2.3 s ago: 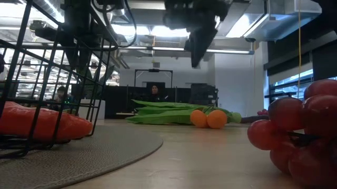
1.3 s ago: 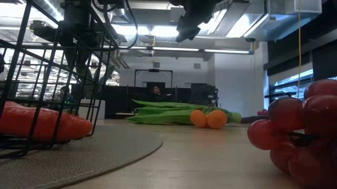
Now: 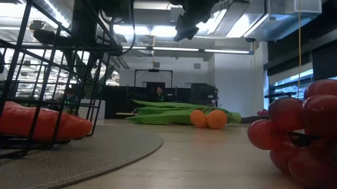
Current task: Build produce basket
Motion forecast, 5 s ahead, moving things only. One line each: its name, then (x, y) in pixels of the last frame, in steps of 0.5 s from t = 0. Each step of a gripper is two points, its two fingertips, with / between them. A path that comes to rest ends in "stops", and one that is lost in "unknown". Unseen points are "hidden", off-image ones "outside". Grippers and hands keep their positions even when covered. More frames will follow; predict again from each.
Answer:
reddish sweet potato: hidden hidden hidden hidden hidden hidden hidden hidden (66, 67) (57, 37) (40, 9)
robot's left gripper: (74, 78)/(85, 79) (65, 91)/(83, 95) (57, 102)/(75, 107) (55, 113)/(73, 117) (57, 112)/(74, 116) (62, 112)/(73, 115) (60, 110)/(68, 115) (60, 111)/(65, 115) (61, 90)/(62, 93) (61, 44)/(54, 41) (27, 16)/(4, 5)
robot's right gripper: (178, 34)/(176, 39) (177, 34)/(175, 39) (177, 33)/(174, 39) (175, 32)/(173, 38) (175, 32)/(173, 38) (175, 32)/(173, 38) (175, 32)/(173, 38) (175, 32)/(173, 38) (175, 32)/(173, 38) (175, 32)/(173, 38) (176, 10)/(172, 18)

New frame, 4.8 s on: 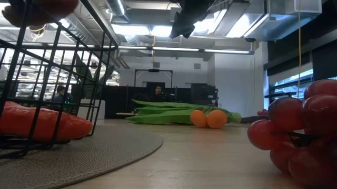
reddish sweet potato: (40, 9) hidden hidden hidden (38, 22) (28, 19) (26, 21) (23, 43) (12, 88) (18, 113) (21, 129)
robot's left gripper: (40, 27)/(24, 20) (9, 9)/outside (3, 52)/outside (12, 49)/outside (35, 54)/(6, 47) (4, 55)/outside (6, 55)/outside (14, 56)/outside (18, 66)/outside (37, 18)/(19, 1) (46, 23)/(51, 18)
robot's right gripper: (173, 30)/(171, 36) outside outside outside outside outside stops

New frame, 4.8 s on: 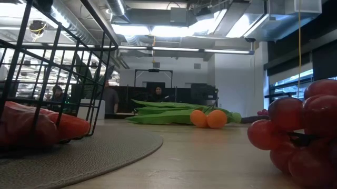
orange cluster with leaves: (209, 118) (209, 118) (209, 118) (209, 118) (209, 118) (209, 118) (208, 118) (207, 116) (200, 90) (171, 23) (136, 1)
robot's left gripper: (51, 17)/(50, 8) (52, 26)/(59, 23) (58, 28)/(61, 25) (60, 28)/(65, 24) (65, 26)/(71, 21) (65, 26)/(71, 21) (65, 26)/(71, 21) (65, 26)/(72, 21) (65, 26)/(72, 21) (68, 27)/(74, 22) (70, 19)/(74, 13)
robot's right gripper: outside outside (197, 41)/(200, 47) (217, 83)/(214, 84) (215, 95)/(211, 94) (212, 103)/(209, 102) (212, 110)/(209, 109) (211, 110)/(210, 110) (204, 87)/(204, 87) (177, 7)/(177, 7) outside

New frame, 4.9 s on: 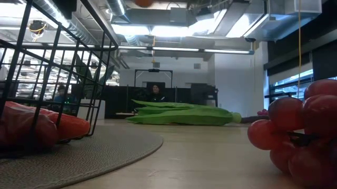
orange cluster with leaves: (146, 1) (96, 1) (52, 29) (50, 48) (55, 56) (40, 88) stops
robot's left gripper: (72, 21)/(75, 15) (60, 9)/(61, 0) (58, 6)/outside (58, 6)/outside (58, 6)/outside (57, 6)/outside (52, 10)/(54, 2) (55, 12)/(57, 5) (51, 21)/(54, 15) (50, 23)/(55, 17) (45, 20)/(50, 13)
robot's right gripper: outside outside (75, 19)/(75, 19) (72, 42)/(72, 42) (75, 44)/(75, 46) (77, 32)/(77, 37) (124, 13)/(124, 15) outside outside outside outside

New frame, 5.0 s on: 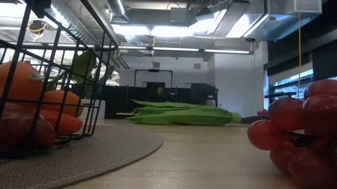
orange cluster with leaves: (40, 88) (40, 88) (40, 88) (40, 88) (40, 88) (40, 88) (40, 88) (40, 88) (40, 89) (39, 93) (39, 97)
orange cluster with leaves: hidden hidden hidden hidden hidden hidden (234, 1) hidden (39, 35) (37, 46) (34, 60)
robot's left gripper: (45, 20)/(50, 13) (48, 16)/(50, 7) (48, 4)/outside (46, 2)/outside (46, 2)/outside (46, 2)/outside outside outside outside outside outside
robot's right gripper: outside outside outside outside outside outside outside outside outside outside outside/(52, 5)

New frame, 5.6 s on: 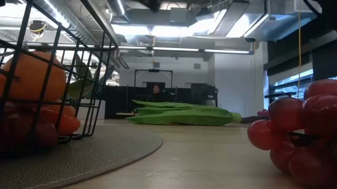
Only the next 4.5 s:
robot's left gripper: outside outside outside outside (59, 0)/outside (83, 18)/(87, 11) (89, 23)/(95, 18) (94, 31)/(100, 29) (98, 38)/(105, 36) (106, 42)/(113, 41)
robot's right gripper: outside outside outside outside outside (224, 18)/(224, 18) (177, 54)/(177, 54) (174, 78)/(175, 78) (178, 91)/(181, 93) (178, 93)/(181, 95)

